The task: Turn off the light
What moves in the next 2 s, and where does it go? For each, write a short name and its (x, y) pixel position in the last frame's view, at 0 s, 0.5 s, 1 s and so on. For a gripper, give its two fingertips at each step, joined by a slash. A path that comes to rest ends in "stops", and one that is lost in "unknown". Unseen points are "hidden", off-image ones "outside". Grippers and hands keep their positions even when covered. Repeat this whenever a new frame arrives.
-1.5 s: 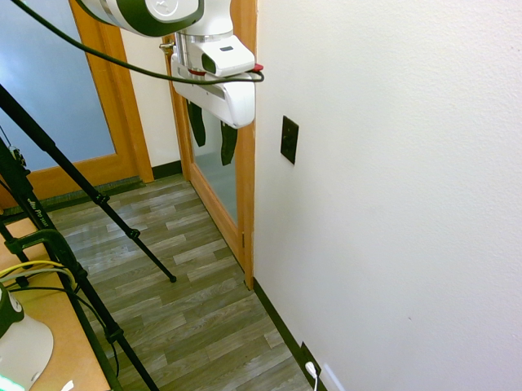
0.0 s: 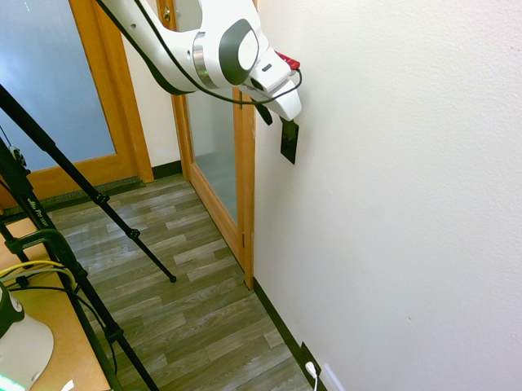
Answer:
gripper: (291, 135)/(272, 122) (291, 134)/(274, 123) (290, 130)/(280, 123) (289, 129)/(287, 128) (288, 130)/(288, 130)

